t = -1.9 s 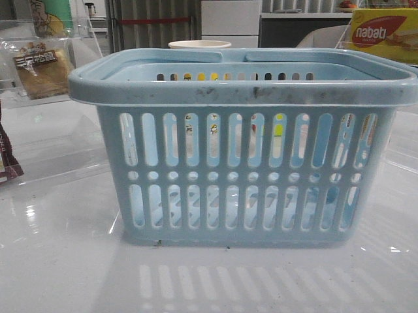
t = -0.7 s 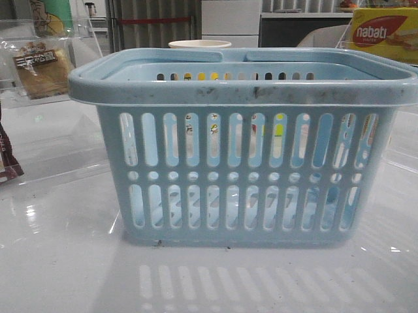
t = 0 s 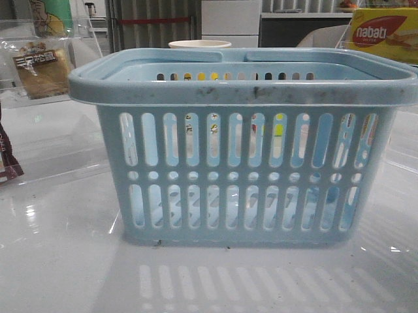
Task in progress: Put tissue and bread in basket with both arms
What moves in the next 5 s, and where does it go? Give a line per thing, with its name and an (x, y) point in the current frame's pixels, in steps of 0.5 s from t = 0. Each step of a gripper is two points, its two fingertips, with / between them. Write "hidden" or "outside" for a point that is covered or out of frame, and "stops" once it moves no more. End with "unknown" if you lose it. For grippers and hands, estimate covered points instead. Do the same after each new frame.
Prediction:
black tissue pack: hidden hidden hidden hidden hidden hidden hidden hidden (289, 50) (301, 119) (293, 198)
right gripper: outside outside outside outside outside outside outside outside (281, 55)/(310, 52) (274, 64)/(314, 61) outside

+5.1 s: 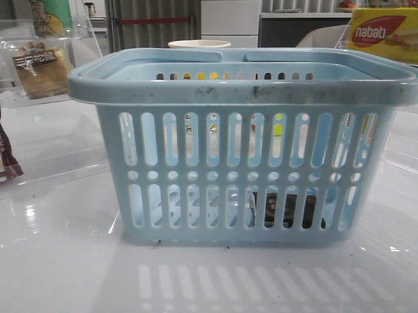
bread in clear wrapper: (41, 69) (41, 69) (41, 69) (42, 66) (46, 62) (46, 33) (57, 3) hidden (220, 53) (215, 134) (213, 177)
left gripper: outside outside (33, 38)/(0, 46) (38, 52)/(5, 62) (34, 60)/(14, 67) outside outside outside outside outside outside

